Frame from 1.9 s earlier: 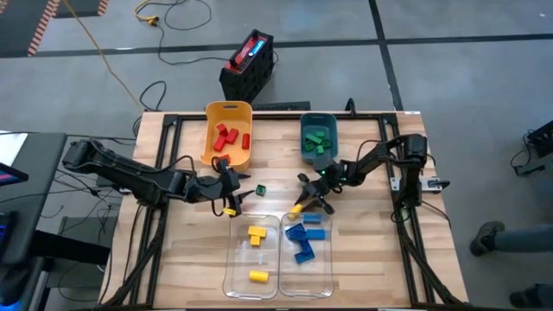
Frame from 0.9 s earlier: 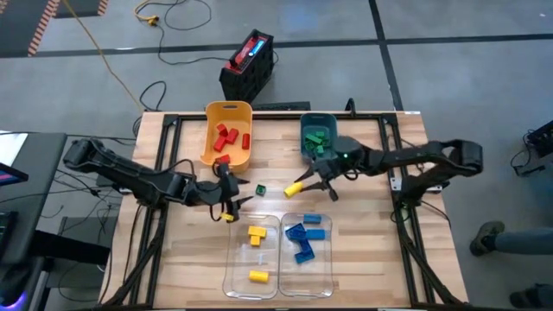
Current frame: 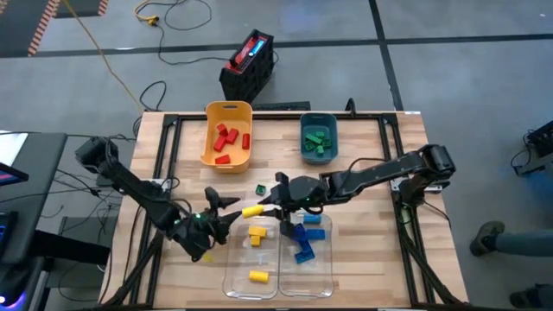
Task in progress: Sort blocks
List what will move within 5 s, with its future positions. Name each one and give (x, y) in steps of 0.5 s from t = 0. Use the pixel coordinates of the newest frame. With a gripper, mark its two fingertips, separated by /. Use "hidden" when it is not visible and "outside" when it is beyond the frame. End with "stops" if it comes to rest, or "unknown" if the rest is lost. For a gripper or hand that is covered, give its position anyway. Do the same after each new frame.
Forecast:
rounded yellow block: (252, 211) (252, 214) (252, 218) (253, 222) (251, 229) (247, 240) (248, 239) (246, 243) stops
robot's left gripper: (241, 199)/(242, 212) (247, 205)/(251, 215) (250, 214)/(252, 222) (252, 218)/(253, 223) (251, 220)/(252, 226) (244, 237)/(243, 245) (246, 232)/(244, 243) (251, 230)/(248, 244) (253, 189)/(248, 201) (255, 181)/(245, 186) (267, 181)/(255, 191)
robot's right gripper: (260, 215)/(260, 207) (258, 217)/(259, 209) (258, 222)/(259, 213) (258, 223)/(259, 213) (262, 226)/(263, 207) (279, 219)/(281, 199) (294, 223)/(296, 204) (319, 209)/(323, 192) (325, 192)/(333, 177) (324, 199)/(331, 184) (325, 209)/(332, 192)

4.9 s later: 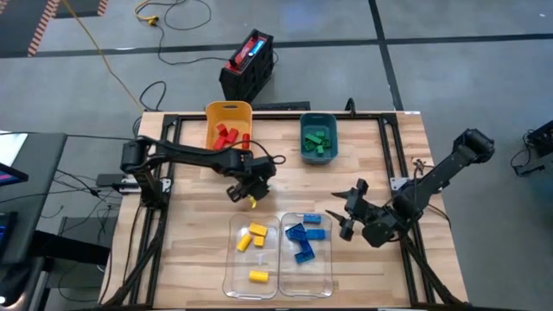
small green block: hidden hidden hidden hidden hidden (312, 153) (315, 155) (318, 157) (320, 158) (322, 155) (322, 145)
robot's left gripper: (264, 183)/(253, 191) (269, 180)/(260, 194) (265, 185)/(256, 199) (265, 188)/(260, 196) (274, 177)/(271, 184) (310, 161)/(307, 169) (320, 154)/(319, 161) (325, 157)/(323, 164) (327, 160)/(325, 167) (327, 160)/(323, 172) (306, 158)/(303, 172)
robot's right gripper: (325, 209)/(331, 193) (325, 208)/(331, 191) (325, 210)/(331, 194) (325, 210)/(331, 194) (329, 200)/(337, 185) (330, 178)/(341, 167) (321, 166)/(331, 156) (317, 165)/(327, 155) (317, 160)/(322, 154) (318, 158)/(321, 154) (323, 144)/(326, 141)

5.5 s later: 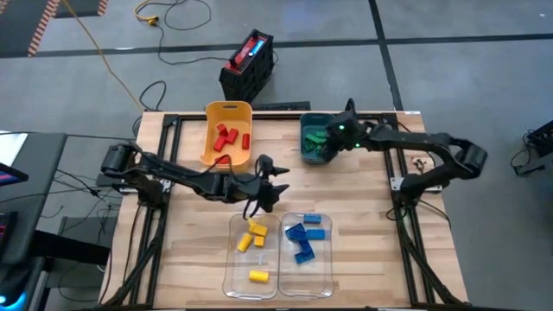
robot's left gripper: (290, 170)/(290, 184) (276, 185)/(276, 199) (269, 192)/(270, 207) (269, 201)/(272, 218) (267, 199)/(272, 215) (268, 196)/(274, 212) (268, 187)/(275, 201) (266, 182)/(274, 195) (266, 182)/(274, 196) (259, 184)/(265, 199) (262, 189)/(268, 203)
robot's right gripper: (320, 144)/(323, 141) (318, 148)/(325, 139) (322, 186)/(318, 171) (327, 197)/(324, 182) (343, 208)/(336, 193) (358, 206)/(350, 193) (360, 207)/(350, 194) (352, 197)/(347, 183) (348, 196)/(343, 182) (358, 202)/(349, 191) (334, 216)/(325, 204)

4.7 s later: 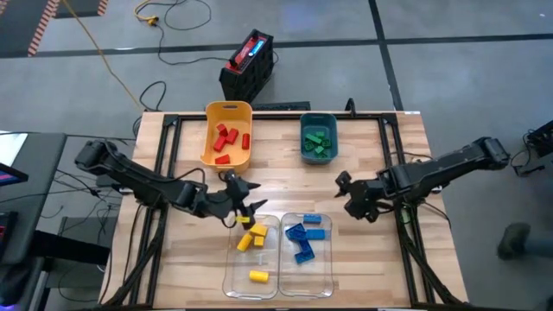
blue block: (312, 219) (312, 219) (311, 219) (310, 219) (309, 218) (308, 217) (308, 217) (308, 217) (307, 216) (307, 213) (303, 210)
robot's left gripper: (261, 185)/(267, 199) (261, 190)/(267, 204) (261, 190)/(266, 204) (258, 190)/(263, 204) (258, 191)/(263, 205) (257, 192)/(263, 207) stops
robot's right gripper: (346, 207)/(336, 196) (330, 218)/(322, 206) (321, 221)/(312, 209) (319, 221)/(310, 209) (315, 203)/(309, 190) (319, 217)/(311, 205) (318, 220)/(312, 207) (315, 221)/(309, 208) (314, 220)/(309, 208) (313, 214)/(310, 209) (312, 202)/(311, 197)

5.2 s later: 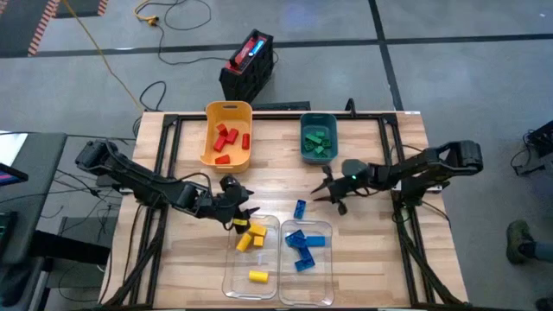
blue block: (300, 209) (300, 209) (300, 209) (299, 209) (297, 207) (298, 190) (312, 223) (314, 252) (314, 260) stops
robot's left gripper: (255, 193)/(260, 207) (257, 189)/(262, 203) (253, 188)/(259, 202) (251, 188)/(257, 202) (251, 188)/(257, 202) (251, 189)/(257, 202) (251, 189)/(257, 202) (251, 189)/(257, 202) (251, 190)/(257, 204) (251, 192)/(257, 205) (252, 182)/(258, 197)
robot's right gripper: (313, 200)/(311, 194) (307, 208)/(299, 195) (306, 210)/(297, 198) (304, 213)/(295, 201) (301, 205)/(298, 200) (303, 191)/(299, 184) (316, 219)/(312, 211) (321, 254)/(315, 247) (320, 259)/(315, 252) (321, 262)/(312, 251) (320, 241)/(312, 227)

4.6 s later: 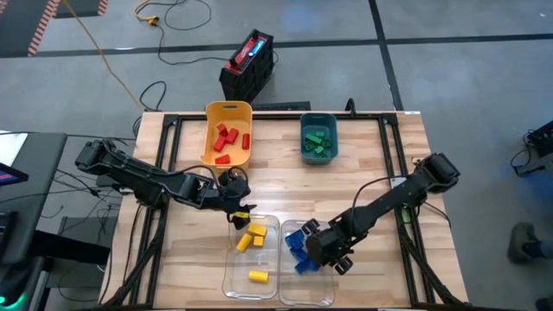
robot's left gripper: (251, 192)/(257, 205) (249, 184)/(255, 199) (243, 179)/(246, 192) (232, 180)/(234, 189) (223, 181)/(225, 190) (219, 192)/(218, 200) (215, 207)/(212, 215) stops
robot's right gripper: (321, 262)/(311, 250) (322, 228)/(316, 213) (340, 190)/(339, 174) (349, 182)/(349, 169) (348, 181)/(348, 170) (346, 189)/(345, 183) stops

